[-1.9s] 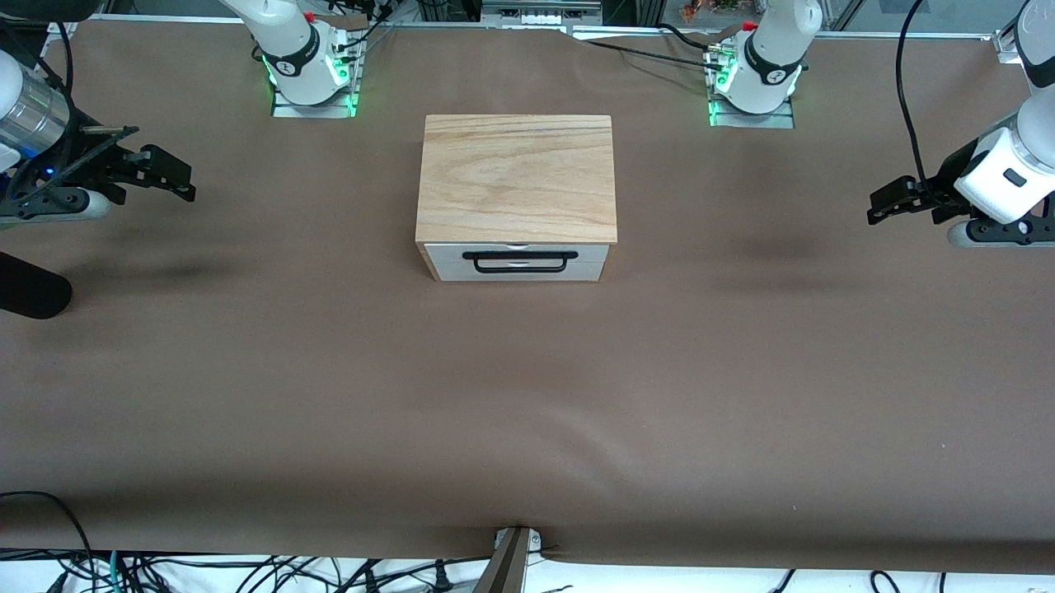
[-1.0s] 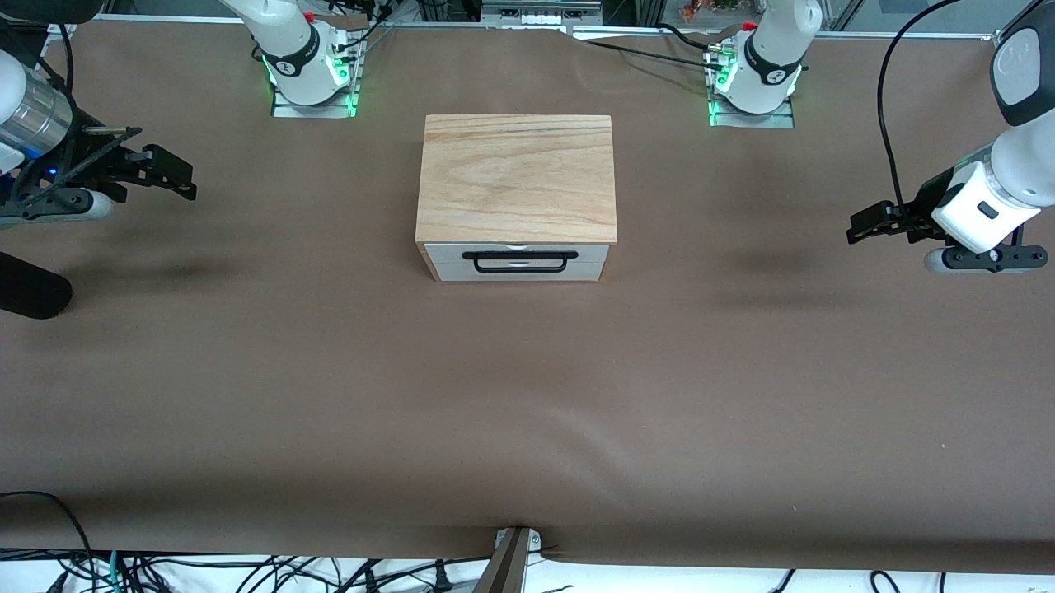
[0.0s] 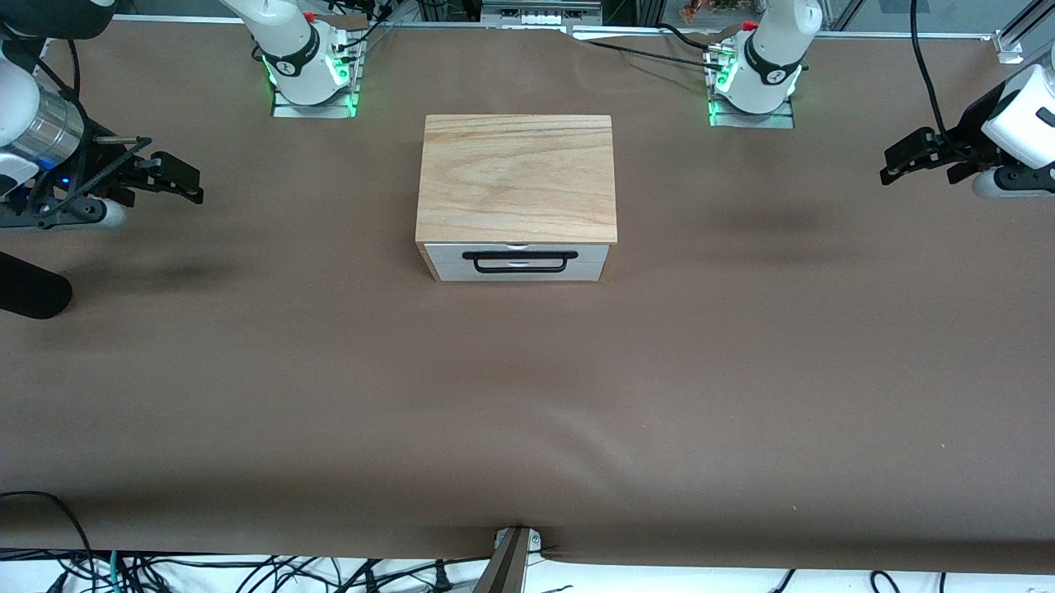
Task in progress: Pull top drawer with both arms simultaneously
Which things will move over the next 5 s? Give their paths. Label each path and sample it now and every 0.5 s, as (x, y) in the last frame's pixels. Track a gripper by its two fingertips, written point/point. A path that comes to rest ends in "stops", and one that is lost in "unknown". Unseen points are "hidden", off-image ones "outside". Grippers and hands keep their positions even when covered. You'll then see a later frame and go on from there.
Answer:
robot's left gripper: (884, 178)/(946, 177) (891, 173)/(955, 172) (889, 176)/(951, 174) (875, 194)/(936, 190) (856, 225)/(913, 221) (818, 273)/(870, 271) (752, 295)/(790, 295) (693, 293)/(714, 304) (649, 291)/(659, 306) (609, 279)/(608, 293) (579, 258)/(576, 270)
robot's right gripper: (135, 201)/(197, 198) (144, 204)/(206, 200) (174, 210)/(232, 204) (259, 223)/(304, 208) (340, 236)/(366, 216) (407, 262)/(413, 241) (468, 267)/(468, 248) (481, 266)/(481, 255) stops

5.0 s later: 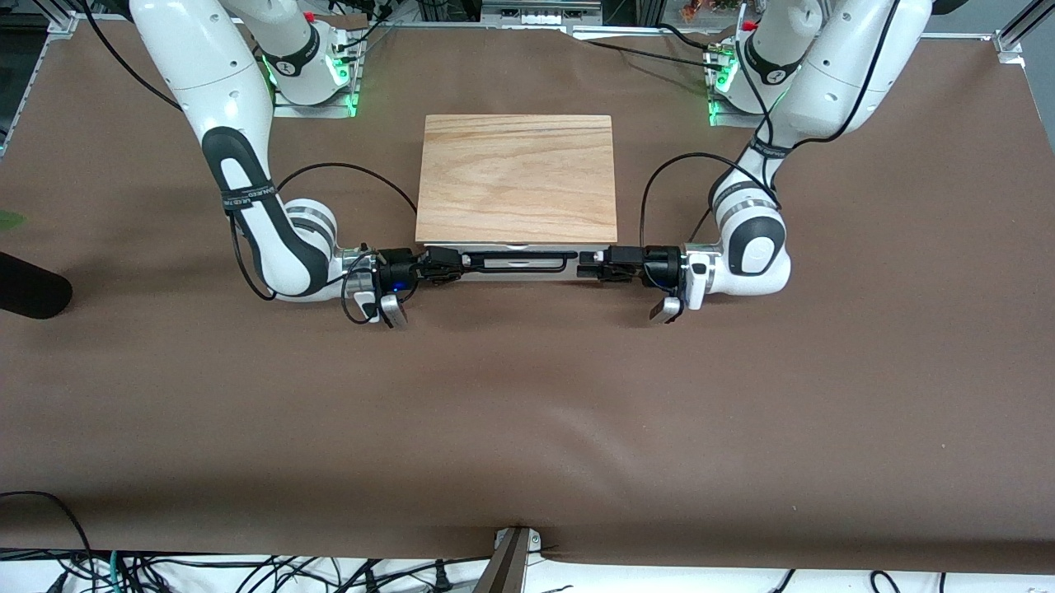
robot's left gripper: (580, 258)/(577, 271) (563, 259)/(562, 270) (556, 258)/(555, 268) (552, 260)/(551, 265) (552, 262)/(551, 265) (552, 263)/(552, 266) (553, 268)/(553, 271) (553, 274)/(553, 277) (555, 281)/(555, 284) stops
robot's right gripper: (485, 263)/(485, 260) (485, 263)/(485, 260) (485, 263)/(485, 260) (485, 263)/(484, 260) (485, 264)/(485, 261) (485, 265)/(485, 261) (485, 270)/(485, 267) (486, 276)/(486, 273) (487, 283)/(487, 280) stops

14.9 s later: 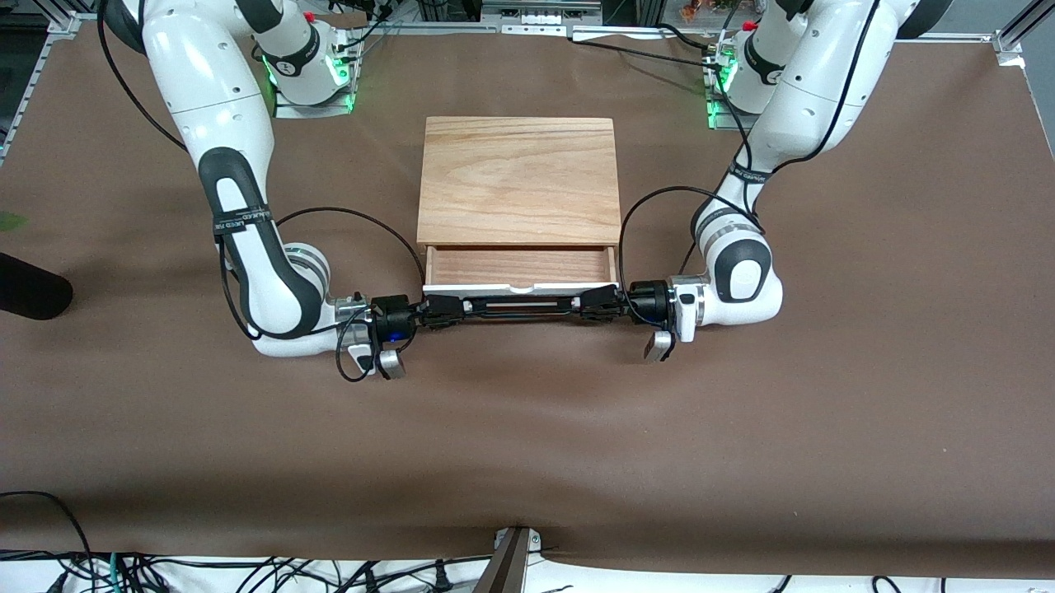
robot's left gripper: (558, 306)/(558, 309) (558, 308)/(558, 311) (558, 310)/(559, 313) (558, 311)/(558, 314) (558, 313)/(558, 316) (558, 313)/(558, 316) (600, 337)/(600, 342) (603, 327)/(602, 340) (622, 335)/(621, 349) (635, 326)/(637, 343) (648, 326)/(653, 343)

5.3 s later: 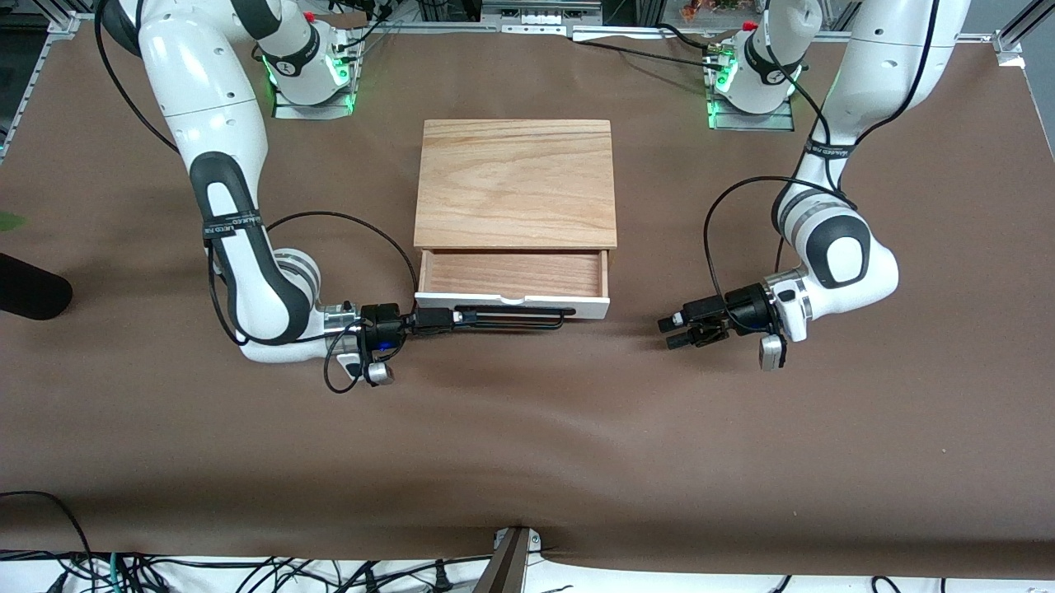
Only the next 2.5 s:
robot's left gripper: (659, 328)/(666, 344) (666, 322)/(677, 338) (692, 314)/(708, 328) (732, 292)/(763, 307) (765, 253)/(815, 265) (823, 236)/(883, 249)
robot's right gripper: (476, 318)/(477, 315) (445, 323)/(448, 310) (389, 308)/(412, 291) (287, 279)/(333, 260) (157, 223)/(218, 208) (95, 201)/(160, 193)

